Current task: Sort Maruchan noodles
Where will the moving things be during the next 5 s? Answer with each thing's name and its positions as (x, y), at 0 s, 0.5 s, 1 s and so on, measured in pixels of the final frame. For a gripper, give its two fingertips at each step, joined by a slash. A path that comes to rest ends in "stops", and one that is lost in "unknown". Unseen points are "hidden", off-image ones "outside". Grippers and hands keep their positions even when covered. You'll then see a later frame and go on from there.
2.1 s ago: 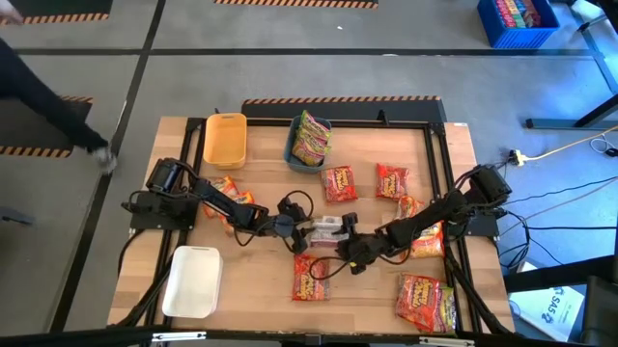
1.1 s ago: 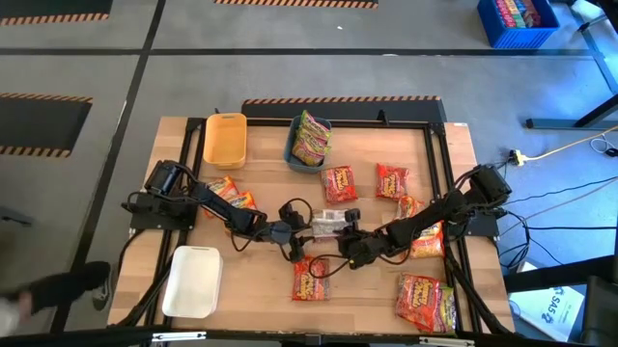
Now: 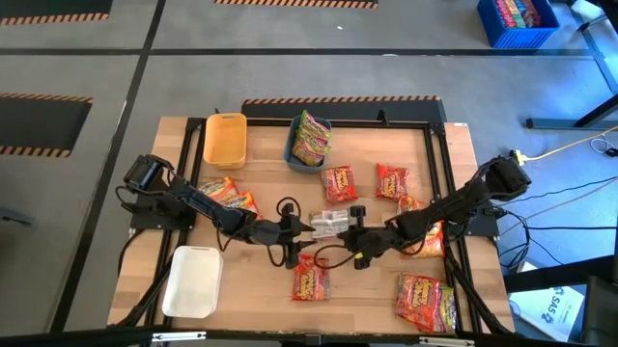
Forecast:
green and pink noodle packet: (329, 225) (330, 226) (330, 226) (330, 226) (329, 225) (332, 224) (335, 224) (332, 219) (327, 206) stops
robot's left gripper: (316, 231)/(317, 242) (314, 228)/(315, 238) (307, 226)/(307, 240) (305, 221)/(305, 234) (311, 218)/(311, 230) (317, 223)/(318, 237) (319, 220)/(321, 233) (315, 227)/(317, 240) (324, 216)/(323, 223) (322, 209)/(322, 215) (322, 210)/(323, 216)
robot's right gripper: (338, 236)/(338, 236) (342, 243)/(343, 234) (353, 236)/(355, 221) (348, 232)/(354, 224) (339, 229)/(345, 224) (333, 226)/(338, 220) (334, 225)/(336, 222) (333, 215)/(334, 212) (328, 206)/(327, 204) stops

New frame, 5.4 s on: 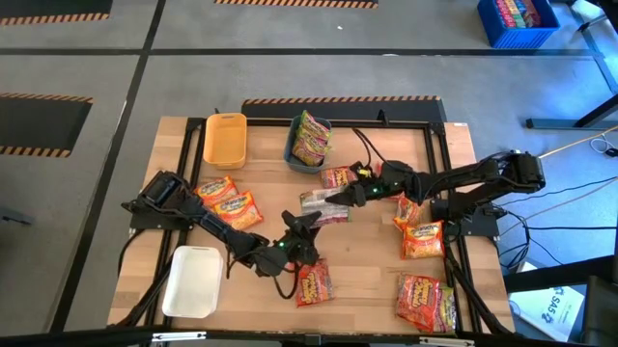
green and pink noodle packet: (324, 207) (323, 224) stops
robot's left gripper: (321, 215)/(323, 221) (318, 227)/(322, 234) (322, 230)/(326, 239) (313, 240)/(316, 249) (302, 237)/(305, 245) (295, 227)/(298, 232) (307, 235)/(310, 242) (305, 237)/(308, 244) (306, 235)/(310, 241) stops
robot's right gripper: (325, 198)/(325, 197) (324, 185)/(324, 183) (331, 208)/(332, 201) (339, 220)/(342, 211) (346, 221)/(348, 212) (348, 221)/(351, 212) (347, 229)/(352, 218) (341, 234)/(346, 225) (332, 233)/(337, 226) (326, 233)/(330, 224) (326, 234)/(327, 229)

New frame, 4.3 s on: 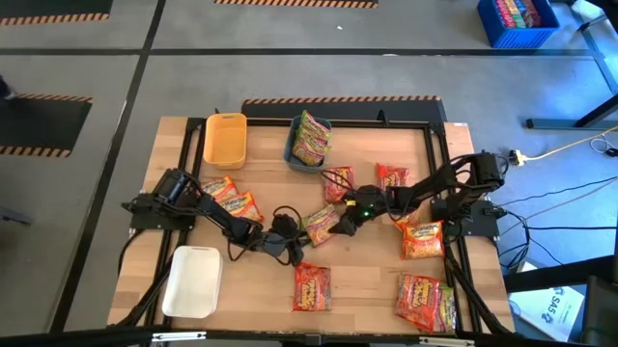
green and pink noodle packet: (322, 226) (321, 227) (321, 227) (324, 233) (323, 234) (321, 230) (318, 219) (312, 179) (307, 146) (305, 141) (308, 146)
robot's left gripper: (307, 235)/(310, 241) (310, 234)/(314, 241) (308, 236)/(311, 244) (309, 226)/(311, 237) (317, 227)/(319, 241) (317, 226)/(319, 240) (320, 225)/(321, 233) (309, 194)/(310, 202) (300, 146)/(302, 154) (300, 136)/(301, 145) (304, 149)/(305, 156)
robot's right gripper: (328, 232)/(333, 224) (325, 234)/(328, 226) (327, 234)/(327, 231) (331, 241)/(330, 236) (328, 242)/(326, 236) (325, 241)/(323, 235) (321, 237)/(320, 228) (334, 224)/(334, 207) (330, 178)/(336, 163) (320, 161)/(322, 153) (321, 158)/(321, 157)

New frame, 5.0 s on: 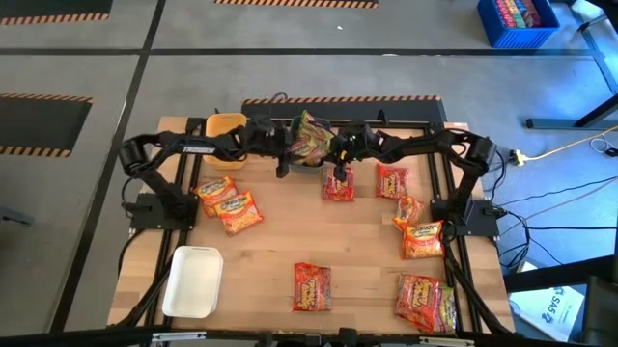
green and pink noodle packet: (316, 129) (313, 129) (311, 127) (310, 128) (308, 127) (305, 123) stops
green and pink noodle packet: (310, 147) (309, 144) (307, 140) (307, 139) (306, 138) (304, 134) hidden hidden hidden hidden (305, 133)
robot's left gripper: (304, 149)/(305, 156) (304, 157)/(305, 164) (302, 155)/(303, 162) (295, 150)/(296, 157) (296, 159)/(296, 166) (299, 146)/(300, 153) (300, 141)/(301, 151) (303, 138)/(303, 149) (303, 136)/(304, 148) (303, 124)/(305, 136) (294, 139)/(297, 152)
robot's right gripper: (321, 158)/(321, 157) (321, 148)/(321, 147) (323, 139)/(323, 139) (323, 139)/(323, 139) (324, 143)/(324, 143) (323, 148)/(323, 148) (321, 153)/(321, 153) (312, 152)/(312, 152) (308, 145)/(308, 145) stops

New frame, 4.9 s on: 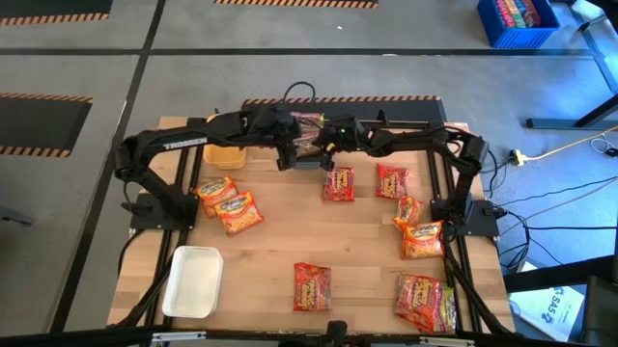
red noodle packet: (418, 300) (418, 300) (418, 300) (418, 300) (415, 301) (408, 301) (390, 291) (384, 277) (383, 262) (385, 257) (385, 257)
robot's left gripper: (295, 133)/(299, 146) (288, 167)/(292, 181) (305, 216)/(309, 230) (313, 232)/(315, 246) (312, 250)/(313, 264) stops
robot's right gripper: (312, 144)/(312, 144) (325, 169)/(325, 169) (374, 207)/(374, 207) (405, 255)/(409, 248) (430, 301)/(434, 293) (430, 315)/(432, 310) (401, 288)/(403, 283) (389, 301)/(389, 296) (385, 256)/(386, 251) (410, 297)/(411, 291) (432, 311)/(432, 306)

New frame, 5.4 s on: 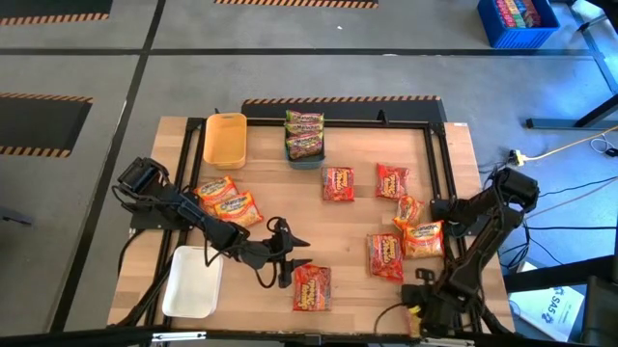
green and pink noodle packet: (426, 314) (386, 293) (365, 277) (364, 277) (364, 277) (363, 276) (357, 272) (348, 263) (343, 258) (337, 254) (335, 252)
red noodle packet: (385, 257) (382, 249) (376, 235) (376, 235) (376, 235) (376, 235) (375, 234) (372, 229) (370, 228) stops
robot's left gripper: (310, 246)/(312, 260) (311, 244)/(313, 258) (312, 242)/(314, 256) (327, 252)/(328, 266) (345, 262)/(347, 276) (344, 259)/(346, 272) (344, 258)/(346, 272) (339, 253)/(341, 266) (331, 246)/(333, 259) (327, 249)/(330, 262) (323, 245)/(326, 258)
robot's right gripper: (413, 310)/(413, 305) (380, 292)/(380, 287) (356, 259)/(356, 254) (369, 275)/(369, 269) (393, 299)/(393, 288) (380, 291)/(377, 271) (371, 276)/(369, 265) (360, 267)/(358, 257) (353, 243)/(351, 237) (365, 248)/(366, 240) (352, 255)/(354, 248)

